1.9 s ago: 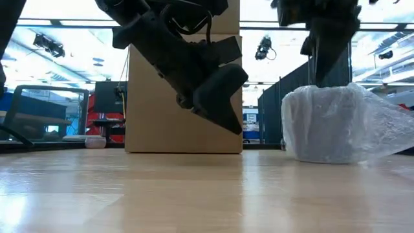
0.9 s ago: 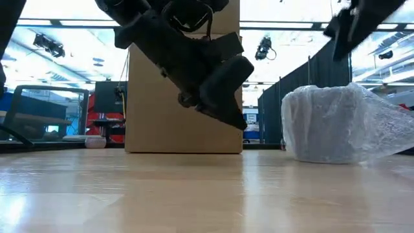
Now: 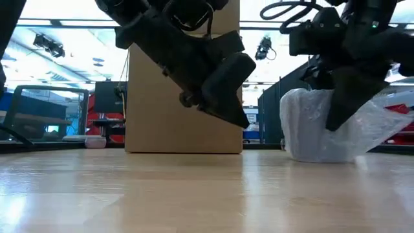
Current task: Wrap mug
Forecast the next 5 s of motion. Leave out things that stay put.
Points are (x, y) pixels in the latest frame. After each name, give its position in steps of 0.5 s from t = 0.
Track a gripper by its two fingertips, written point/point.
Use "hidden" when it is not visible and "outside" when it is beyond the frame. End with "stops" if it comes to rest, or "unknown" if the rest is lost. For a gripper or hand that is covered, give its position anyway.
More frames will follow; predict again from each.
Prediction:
bubble-wrapped mug: (334, 124) (305, 82) hidden hidden hidden hidden hidden hidden hidden hidden hidden
cardboard box: (184, 81) (184, 81) (184, 81) (184, 81) (186, 81) (217, 81) (239, 81) stops
left gripper: (248, 126)/(245, 126) (248, 126)/(245, 126) (243, 133)/(240, 134) (249, 124)/(246, 124) (226, 122)/(254, 122) (234, 116)/(265, 107) (240, 111)/(273, 96) (237, 115)/(272, 100) (234, 116)/(272, 102) (234, 116)/(273, 102) (236, 113)/(273, 99)
right gripper: (331, 130)/(316, 118) (301, 84)/(291, 78) outside outside outside outside outside outside outside outside outside

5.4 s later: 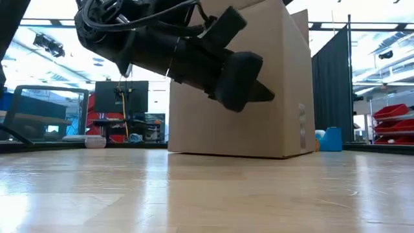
cardboard box: (240, 81) (238, 81) (245, 81) (257, 80) (265, 80) (265, 80) (255, 80) (237, 83) (219, 87) (207, 89) (206, 89)
left gripper: (237, 111)/(274, 97) (244, 107)/(275, 102) (238, 115)/(271, 113) (249, 93)/(278, 92) (264, 63)/(289, 63) outside outside outside outside (137, 66)/(134, 67) (156, 101)/(152, 102)
right gripper: outside (265, 41)/(260, 38) outside outside outside (350, 32)/(347, 30) (319, 54)/(316, 51) (274, 55)/(273, 54) (236, 30)/(237, 31) (216, 16)/(218, 19) (224, 19)/(226, 23)

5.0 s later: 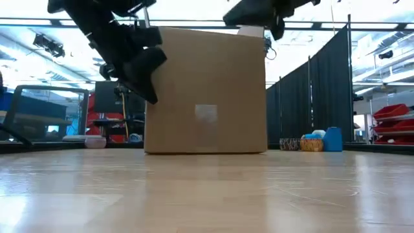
cardboard box: (206, 89) (210, 89) (219, 88) (217, 89) (214, 90) stops
left gripper: (156, 102)/(153, 102) (179, 87)/(176, 88) (173, 18)/(170, 19) (163, 30)/(161, 30) (155, 29)/(152, 30) (115, 30)/(112, 31) (98, 76)/(95, 77) (114, 109)/(110, 110) (129, 122)/(125, 122) (125, 113)/(122, 114) (122, 86)/(119, 87)
right gripper: (224, 19)/(226, 23) (228, 26)/(231, 30) outside outside outside outside (332, 57)/(334, 59) (331, 98)/(332, 101) (329, 77)/(331, 79) (352, 54)/(355, 56) (367, 42)/(369, 45)

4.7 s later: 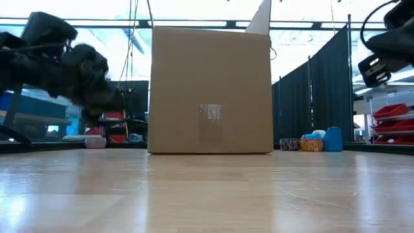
left gripper: (122, 107)/(118, 109) (122, 68)/(120, 70) (115, 40)/(113, 42) (110, 43)/(108, 46) (112, 48)/(110, 50) (114, 52)/(112, 55) (114, 55)/(112, 58) (112, 58)/(111, 61) stops
right gripper: (365, 43)/(368, 47) (368, 41)/(371, 45) (366, 36)/(368, 39) (358, 34)/(360, 37) (342, 49)/(344, 52) (327, 63)/(328, 67) (324, 69)/(326, 72) (329, 70)/(331, 73) (332, 71)/(334, 74) stops

